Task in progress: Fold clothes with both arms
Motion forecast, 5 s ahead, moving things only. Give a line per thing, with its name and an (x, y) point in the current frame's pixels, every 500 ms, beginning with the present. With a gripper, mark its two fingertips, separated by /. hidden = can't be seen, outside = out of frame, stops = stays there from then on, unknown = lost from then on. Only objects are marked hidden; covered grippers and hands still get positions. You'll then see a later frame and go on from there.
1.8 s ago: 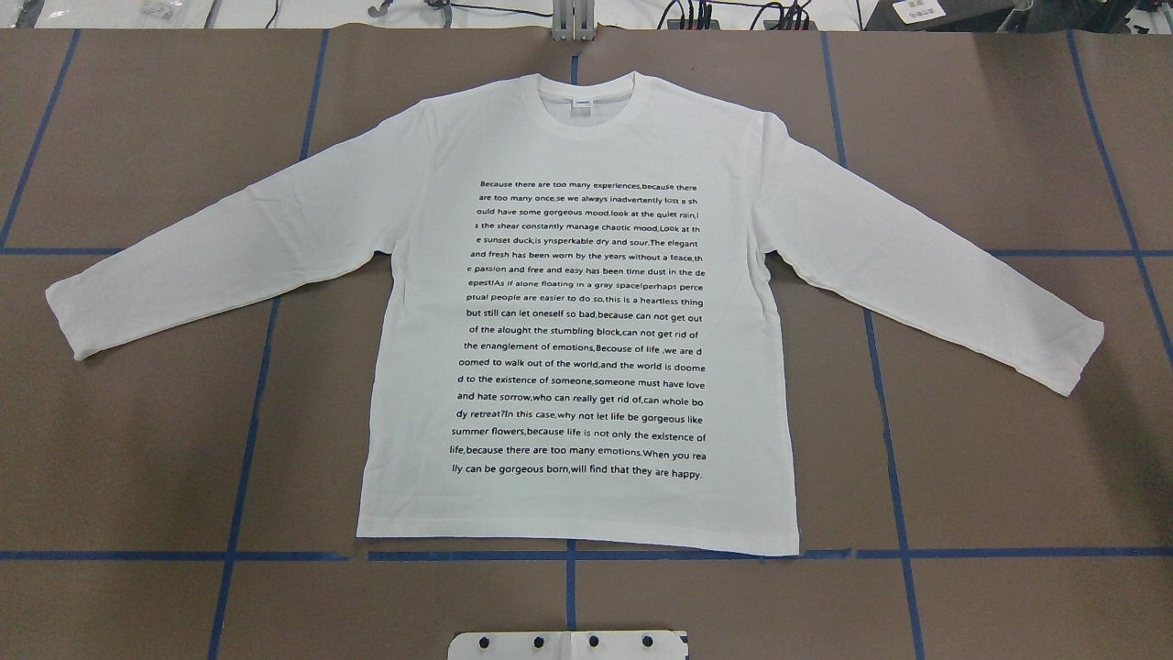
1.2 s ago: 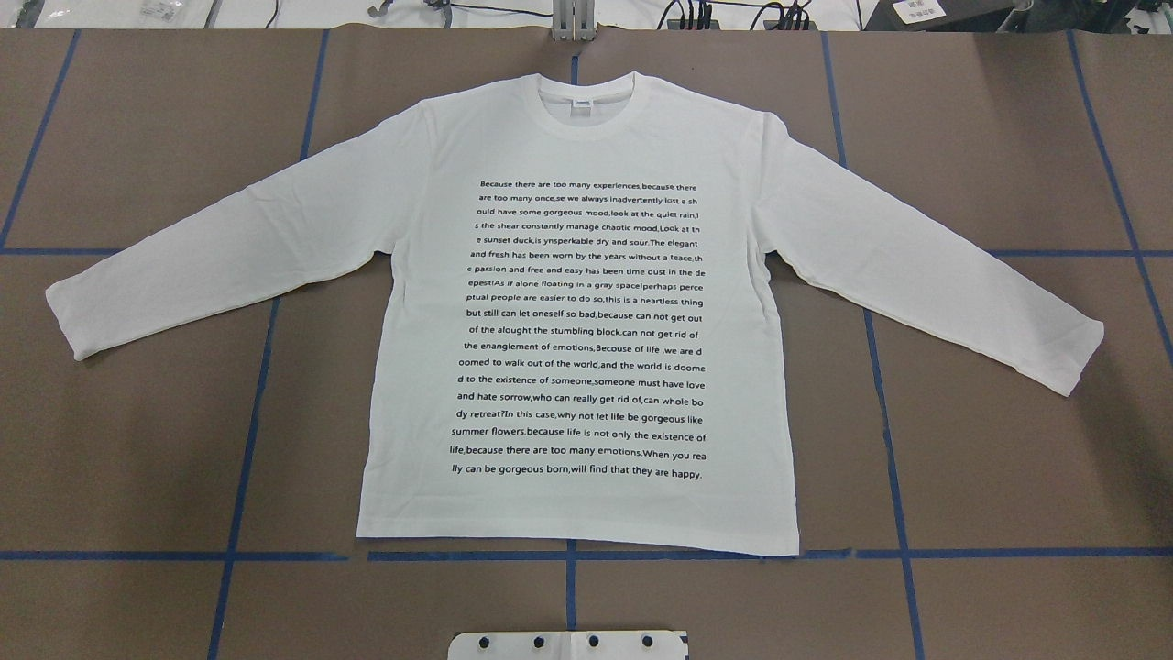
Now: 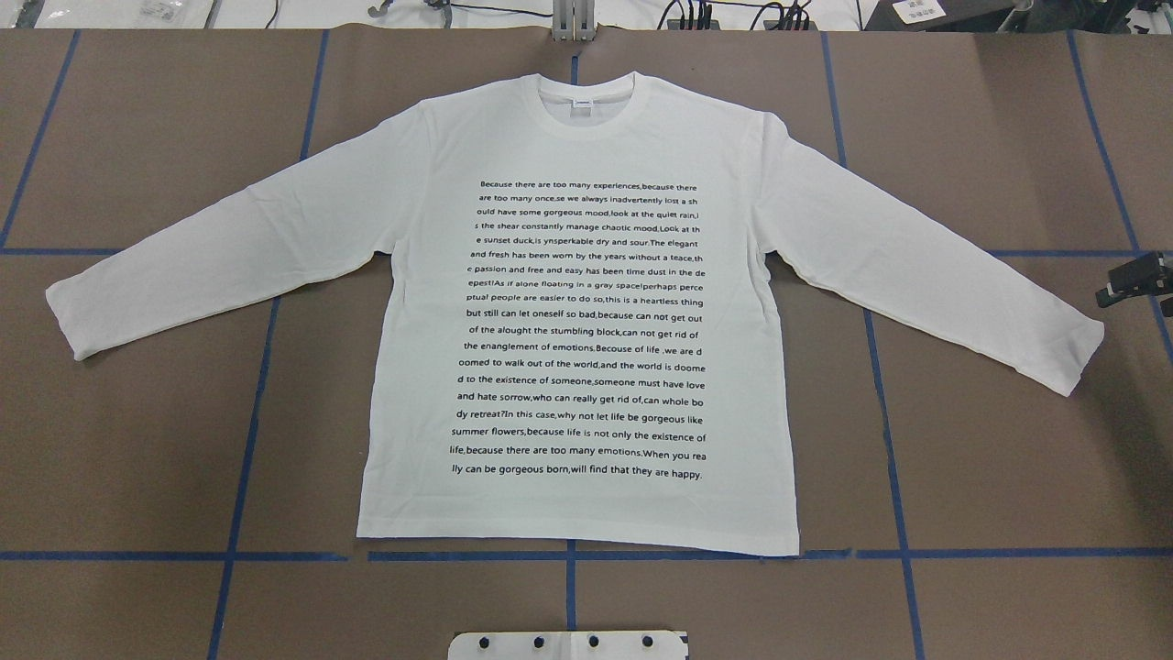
white long-sleeved printed shirt: (579, 304) (579, 304) (579, 304) (579, 304) (579, 304) (579, 304) (576, 303) (560, 302) (539, 305) stops
robot's right gripper: (1100, 302)/(1160, 311) (1084, 310)/(1141, 316) (1081, 313)/(1134, 320) (1073, 320)/(1121, 327) (1087, 326)/(1096, 328) (1078, 322)/(1079, 322) (1052, 294)/(1052, 294) (921, 195)/(921, 195) (663, 136)/(664, 137) (471, 159)/(472, 160) (413, 196)/(414, 196)

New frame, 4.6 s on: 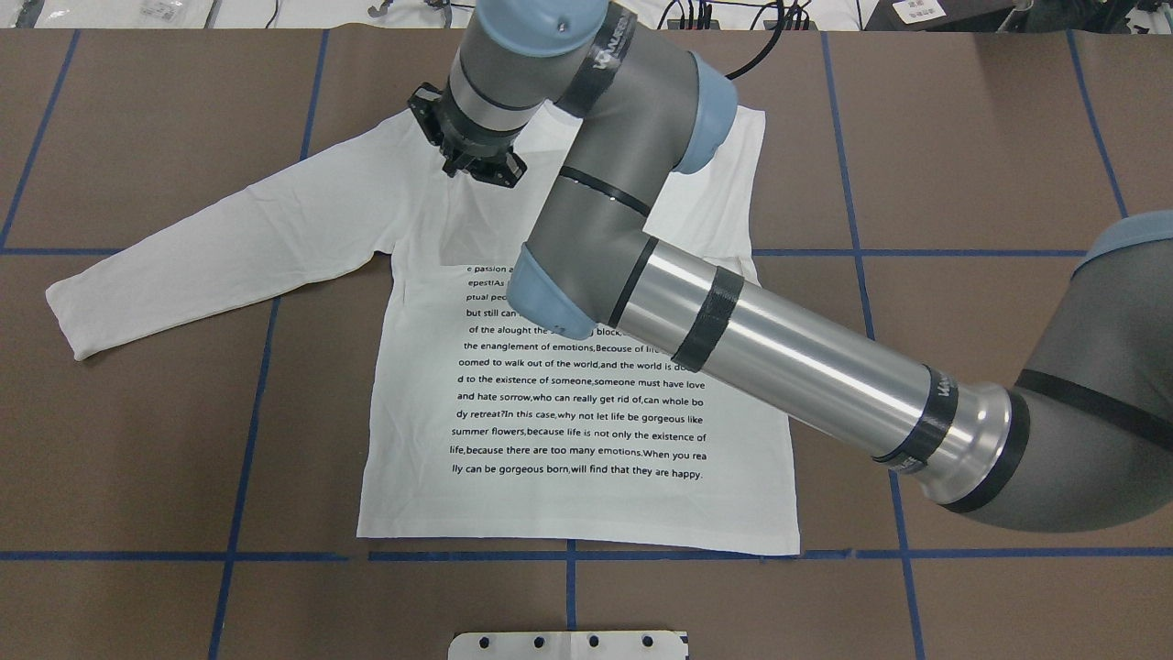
robot's left gripper: outside outside outside outside outside/(27, 282) (8, 262)/(61, 269) (26, 274)/(72, 280) (38, 281)/(74, 285) (38, 285)/(72, 289) (44, 292)/(74, 295) (67, 286)/(71, 287)
robot's right gripper: (455, 167)/(456, 168) (412, 199)/(413, 199) (393, 192)/(420, 211) (457, 159)/(507, 202) (706, 124)/(758, 181) (815, 129)/(868, 184) stops

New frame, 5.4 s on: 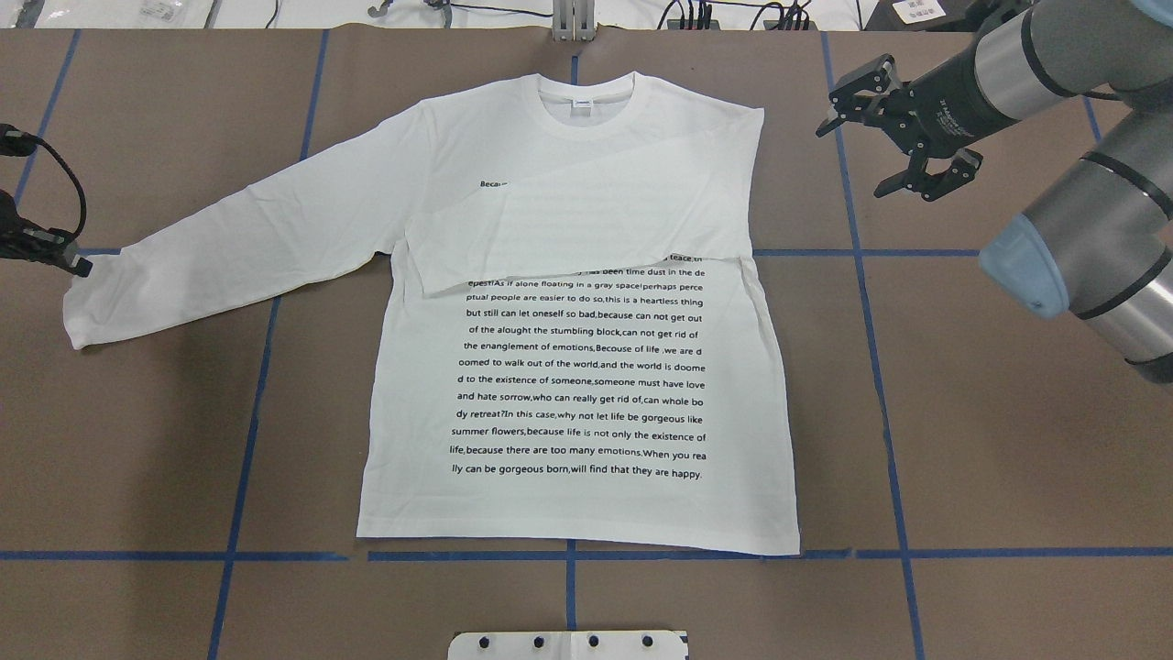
white long-sleeved printed shirt: (533, 310) (550, 310) (569, 314) (580, 321) stops
robot's left gripper: (92, 269)/(92, 269) (226, 213)/(227, 213) (465, 205)/(466, 205) (656, 206)/(657, 205) (736, 233)/(737, 232) (736, 233)/(745, 230) (724, 229)/(773, 212) (647, 217)/(694, 201) (532, 228)/(576, 215) (491, 240)/(534, 228) (485, 243)/(527, 231)
robot's right gripper: (822, 135)/(875, 190) (873, 149)/(929, 197) (964, 174)/(1024, 212) (994, 189)/(1055, 225) (995, 191)/(1056, 226) (994, 190)/(1055, 226) (989, 188)/(1048, 230) (928, 240)/(986, 289) (792, 359)/(845, 413) (756, 456)/(804, 514) (758, 493)/(805, 551)

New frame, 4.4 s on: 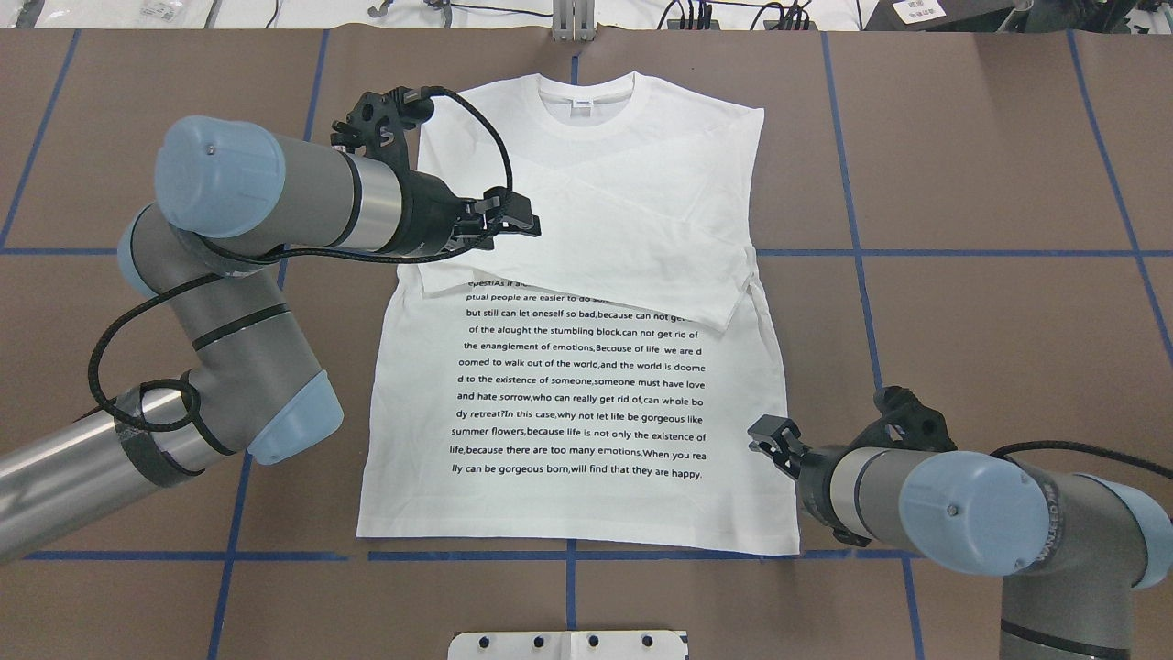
robot's left gripper: (493, 240)/(536, 228) (485, 243)/(528, 231) (484, 246)/(528, 233) (483, 248)/(528, 235) (454, 276)/(498, 259) (399, 404)/(443, 379) (368, 485)/(416, 459) (341, 523)/(392, 497) (340, 537)/(386, 515) (365, 528)/(366, 527) (376, 540)/(377, 540)
robot's right gripper: (757, 447)/(805, 504) (758, 489)/(805, 547) (763, 509)/(806, 561) (773, 533)/(787, 550) (781, 546)/(783, 548) (782, 535)/(783, 537) (783, 535)/(784, 537) (784, 535)/(785, 536) (784, 534)/(785, 536) (784, 534)/(785, 536) (792, 542)/(793, 543)

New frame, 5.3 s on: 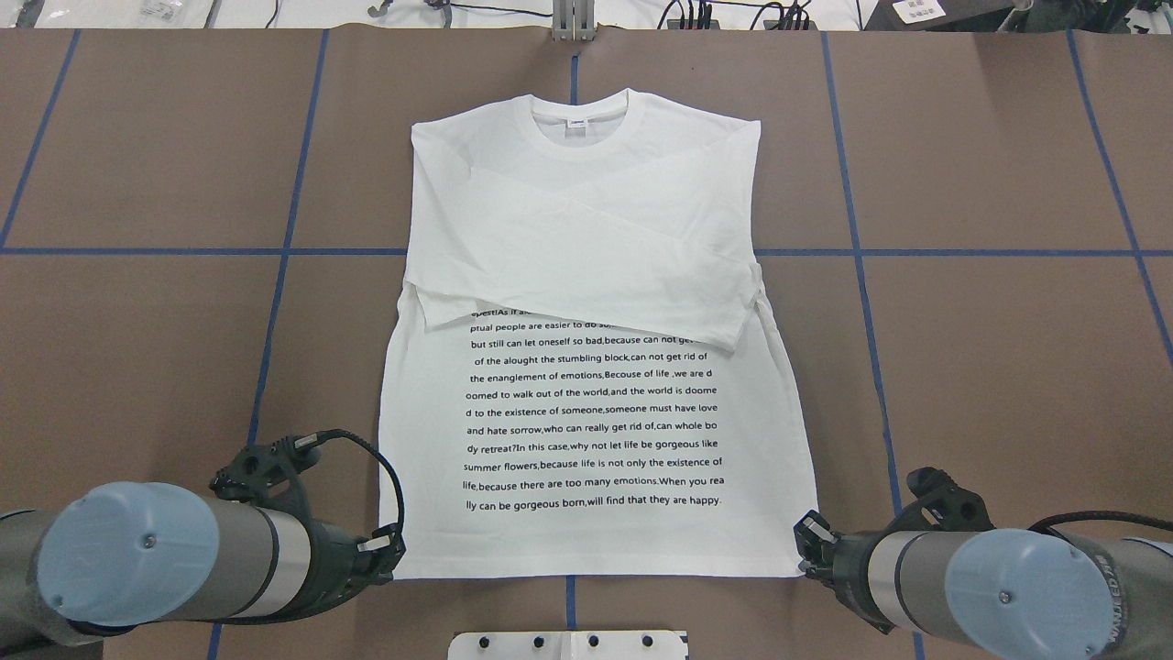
white long-sleeved printed shirt: (590, 346) (587, 346) (588, 281) (588, 257) (584, 238) (581, 228) stops
robot's left gripper: (385, 567)/(385, 567) (392, 539)/(392, 539) (407, 322)/(407, 322) (407, 208)/(407, 208) (407, 160)/(408, 160) (396, 146)/(396, 146) (398, 141)/(399, 141) (378, 144)/(409, 131) stops
robot's right gripper: (805, 562)/(807, 564) (818, 488)/(820, 490) (793, 307)/(795, 309) (767, 190)/(768, 191) (743, 142)/(745, 144) (754, 125)/(755, 127) (750, 124)/(752, 127) (738, 102)/(760, 128) (744, 187)/(772, 221) (755, 248)/(790, 291) (754, 279)/(789, 322)

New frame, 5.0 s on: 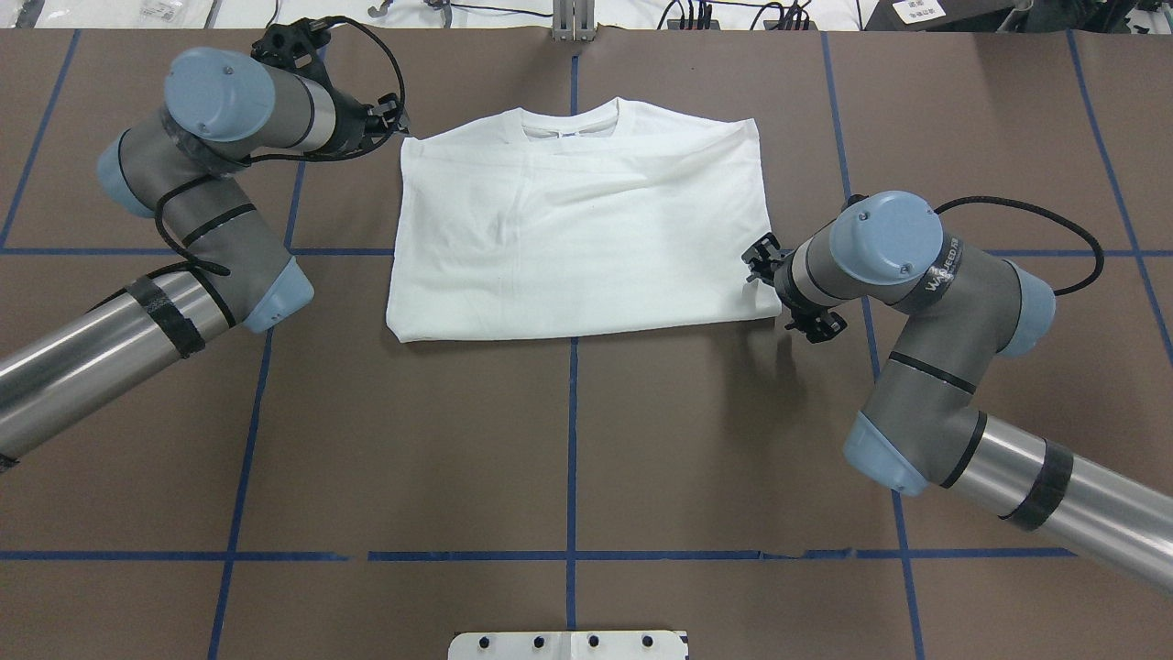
white long-sleeved printed shirt: (581, 226) (585, 229) (593, 236) (625, 279) (656, 344) (680, 392) (680, 392) (680, 392) (680, 392) (660, 382) (614, 358)
robot's left gripper: (374, 143)/(405, 130) (370, 146)/(402, 132) (368, 147)/(399, 134) (388, 147)/(419, 132) (425, 230)/(457, 206) (442, 353)/(478, 326) (450, 413)/(488, 388) (449, 407)/(487, 383) (447, 393)/(479, 372) (441, 351)/(443, 351) (408, 229)/(408, 229)
robot's right gripper: (754, 279)/(790, 322) (759, 295)/(774, 315) (767, 303)/(768, 305) (779, 398)/(781, 401) (797, 565)/(802, 569) (777, 493)/(835, 541) (759, 323)/(825, 375) (767, 282)/(832, 334) stops

